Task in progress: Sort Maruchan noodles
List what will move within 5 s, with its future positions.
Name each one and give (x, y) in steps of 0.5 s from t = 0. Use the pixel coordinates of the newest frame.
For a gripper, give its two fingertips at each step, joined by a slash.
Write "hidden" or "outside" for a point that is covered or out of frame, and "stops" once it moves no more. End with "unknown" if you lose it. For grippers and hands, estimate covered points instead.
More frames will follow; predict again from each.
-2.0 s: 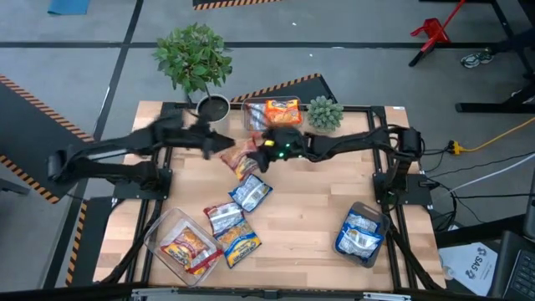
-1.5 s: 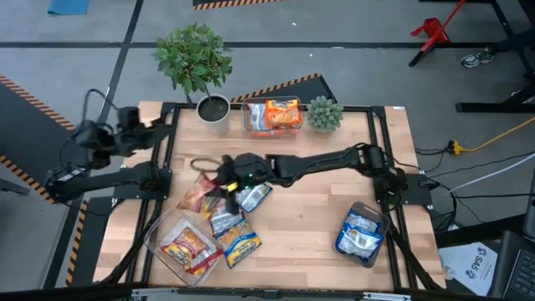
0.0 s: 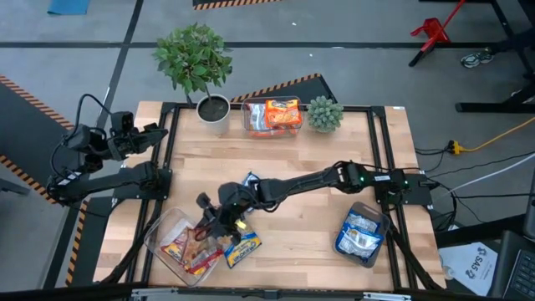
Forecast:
robot's left gripper: (167, 131)/(162, 133) (172, 132)/(168, 134) (175, 135)/(171, 137) (210, 146)/(209, 148) (236, 169)/(237, 173) (237, 178)/(238, 183) (237, 187)/(239, 191) (237, 194)/(239, 199) stops
robot's right gripper: (199, 239)/(195, 234) (204, 245)/(197, 239) (201, 236)/(194, 229) (262, 185)/(259, 176) (301, 179)/(300, 170) (276, 173)/(279, 162) (264, 184)/(270, 170) (262, 184)/(269, 170) (256, 192)/(262, 179) (253, 195)/(255, 188) (254, 194)/(254, 193)

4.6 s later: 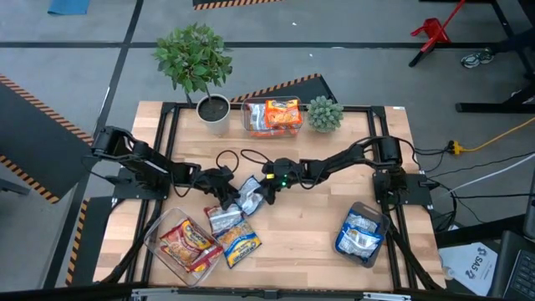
blue and white noodle packet: (249, 196) (248, 200) (271, 204) (326, 211) (362, 221) (365, 217) (364, 225) (362, 235) (363, 238) stops
dark gray container: (362, 235) (362, 235) (362, 235) (362, 235) (362, 235) (362, 235) (362, 242) (362, 250) (362, 252) stops
blue and white noodle packet: (359, 239) (359, 239) (359, 239) (359, 239) (359, 239) (359, 239) (358, 246) (357, 255) (357, 257) stops
robot's left gripper: (237, 193)/(239, 197) (239, 192)/(240, 196) (237, 185)/(237, 188) (237, 185)/(237, 188) (237, 183)/(238, 186) (237, 182)/(238, 185) (237, 182)/(238, 185) (236, 181)/(237, 185) (236, 181)/(237, 185) (236, 180)/(237, 184) (236, 176)/(237, 179)
robot's right gripper: (253, 193)/(255, 189) (254, 194)/(254, 193) (272, 196)/(273, 195) (334, 199)/(334, 199) (367, 215)/(367, 215) (371, 210)/(371, 210) (365, 218)/(365, 218) (372, 234)/(375, 228) (371, 237)/(374, 227) (368, 229)/(368, 228) (366, 231)/(366, 229)

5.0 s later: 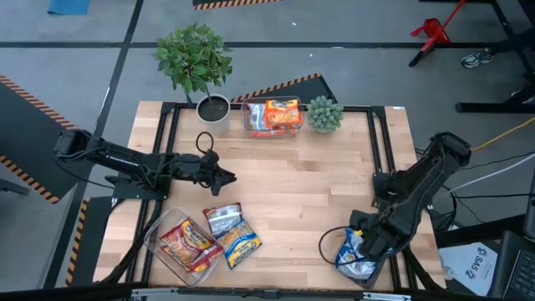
blue and yellow noodle packet: (238, 243) (238, 243) (238, 243) (238, 243) (238, 243) (239, 244) (240, 246) (243, 243) (246, 238) (248, 234) (250, 235)
clear plastic container: (183, 247) (183, 247) (183, 247) (183, 247) (183, 247) (183, 247) (183, 247) (186, 245) (190, 244) stops
red and yellow noodle packet: (191, 250) (191, 250) (191, 250) (191, 250) (191, 250) (191, 250) (191, 250) (194, 248) (199, 247) stops
robot's left gripper: (236, 176)/(237, 179) (236, 174)/(237, 177) (236, 174)/(238, 177) (235, 181)/(236, 184) (226, 198)/(226, 203) (234, 218)/(233, 224) (237, 234)/(235, 240) (245, 222)/(244, 228) (244, 222)/(244, 227) (244, 224)/(244, 229) (248, 216)/(248, 222)
robot's right gripper: (367, 231)/(367, 229) (379, 245)/(379, 243) (376, 246)/(377, 244) (335, 224)/(336, 220) (268, 250)/(260, 233) (259, 251)/(252, 236) (260, 251)/(253, 237) (261, 250)/(254, 237) (258, 243)/(251, 230) (254, 236)/(250, 227) (255, 236)/(255, 235)

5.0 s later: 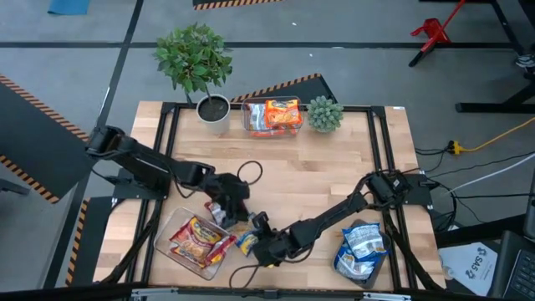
blue and yellow noodle packet: (250, 235) (295, 240) (351, 263) (361, 254) (363, 251) (365, 253) (366, 253) stops
robot's left gripper: (248, 216)/(248, 222) (247, 198)/(246, 203) (248, 189)/(248, 195) (250, 174)/(251, 179) (250, 169)/(252, 174) (250, 168)/(252, 173) (250, 169)/(252, 173) (250, 170)/(252, 175) (249, 178)/(250, 183) (225, 200)/(225, 203) (218, 204)/(218, 205)
robot's right gripper: (255, 236)/(255, 235) (302, 241)/(302, 240) (361, 261)/(360, 259) (373, 248)/(372, 246) (375, 253)/(371, 247) (389, 268)/(380, 254) (376, 257)/(376, 256) (366, 246)/(366, 246) (365, 240)/(365, 240) (322, 225)/(323, 216) (272, 216)/(272, 201)

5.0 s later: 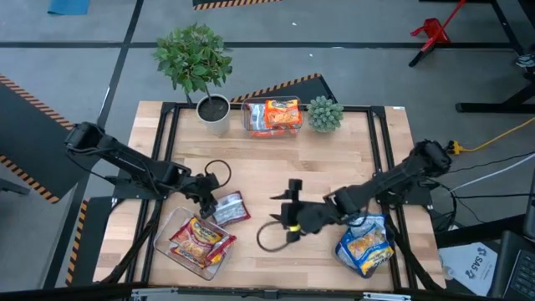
dark red and white noodle packet: (227, 209) (230, 210) (230, 209) (231, 208) (232, 206) (228, 205) (219, 201) (210, 197) (199, 212) (193, 221) (191, 228)
robot's left gripper: (218, 204)/(218, 205) (217, 207)/(217, 207) (217, 205)/(217, 205) (219, 204)/(219, 204) (221, 201)/(221, 201) (222, 199)/(222, 199) (227, 203)/(227, 203) (220, 182)/(220, 182) (204, 160)/(204, 160) (205, 160)/(204, 160) (207, 163)/(207, 163)
robot's right gripper: (272, 216)/(272, 201) (251, 210)/(253, 197) (245, 211)/(249, 201) (245, 206)/(251, 197) (238, 212)/(244, 204) (240, 210)/(242, 208) (238, 209)/(238, 209) (237, 190)/(237, 190) (218, 205)/(218, 205) (205, 215)/(205, 215) (201, 224)/(201, 224)

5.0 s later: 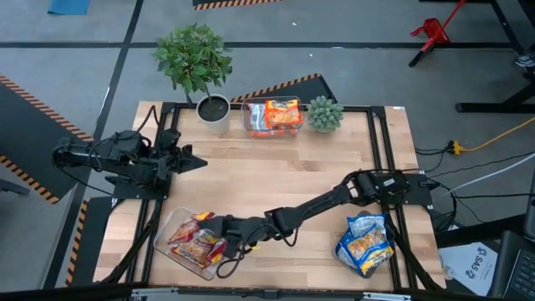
robot's left gripper: (207, 163)/(207, 163) (207, 163)/(207, 163) (208, 165)/(208, 165) (205, 201)/(205, 201) (188, 245)/(188, 245) (195, 233)/(195, 233) (197, 224)/(197, 224) (207, 216)/(207, 216) (177, 180)/(177, 181) (151, 155)/(150, 155) (164, 179)/(163, 179)
robot's right gripper: (201, 224)/(201, 224) (203, 232)/(202, 233) (210, 227)/(204, 227) (231, 218)/(229, 209) (263, 215)/(261, 204) (264, 215)/(262, 205) (263, 218)/(262, 207) (258, 216)/(258, 202) (306, 180)/(305, 163) (350, 139)/(352, 124) (348, 158)/(349, 146)

